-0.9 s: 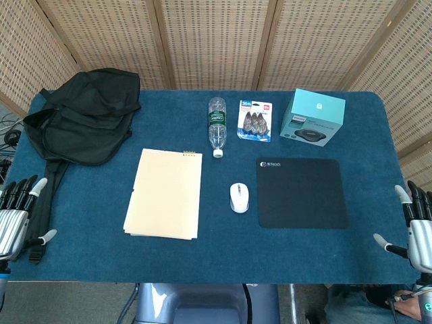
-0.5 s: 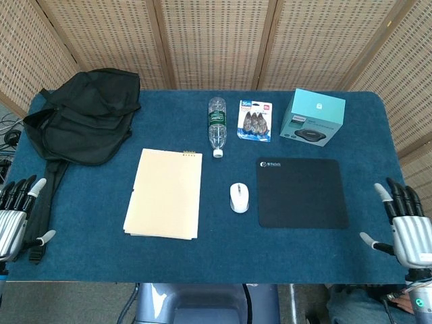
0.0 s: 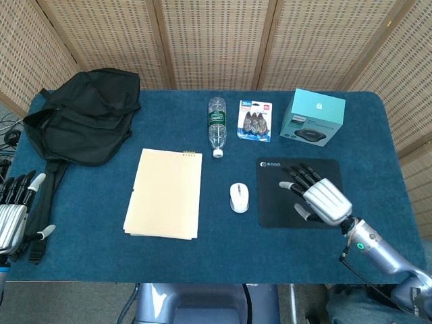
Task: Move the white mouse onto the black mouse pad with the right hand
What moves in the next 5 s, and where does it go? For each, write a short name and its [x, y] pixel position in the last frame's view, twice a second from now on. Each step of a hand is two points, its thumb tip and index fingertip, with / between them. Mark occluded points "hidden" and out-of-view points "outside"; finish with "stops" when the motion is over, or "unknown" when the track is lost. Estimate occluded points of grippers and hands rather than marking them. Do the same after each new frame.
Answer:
white computer mouse: [239, 198] [239, 198] [239, 198] [240, 199] [248, 200] [251, 200] [251, 200] [249, 201] [253, 203] [271, 205] [293, 204]
left robot hand: [55, 226]/[45, 174] [55, 223]/[45, 171] [53, 221]/[43, 170] [54, 221]/[44, 170] [56, 222]/[47, 171] [58, 224]/[50, 172] [57, 224]/[49, 172] [56, 223]/[48, 172] [56, 222]/[47, 172] [53, 220]/[44, 170] [52, 218]/[42, 168]
right robot hand: [296, 205]/[280, 184] [255, 214]/[234, 198] [239, 212]/[222, 197] [246, 207]/[232, 192] [269, 205]/[253, 184] [274, 211]/[253, 179] [264, 217]/[241, 183] [259, 214]/[239, 189] [264, 209]/[246, 193] [278, 208]/[261, 198] [292, 206]/[280, 203]

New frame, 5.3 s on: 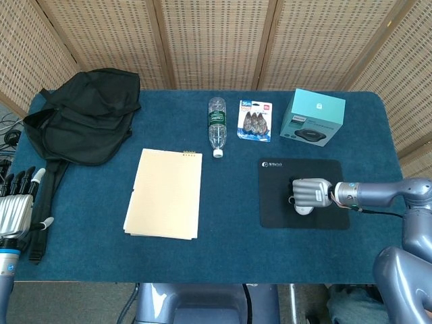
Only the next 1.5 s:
white computer mouse: [304, 200] [302, 199] [292, 195] [292, 195]
right robot hand: [302, 203]/[290, 202] [299, 202]/[287, 200] [292, 198]/[275, 192] [296, 195]/[277, 185]

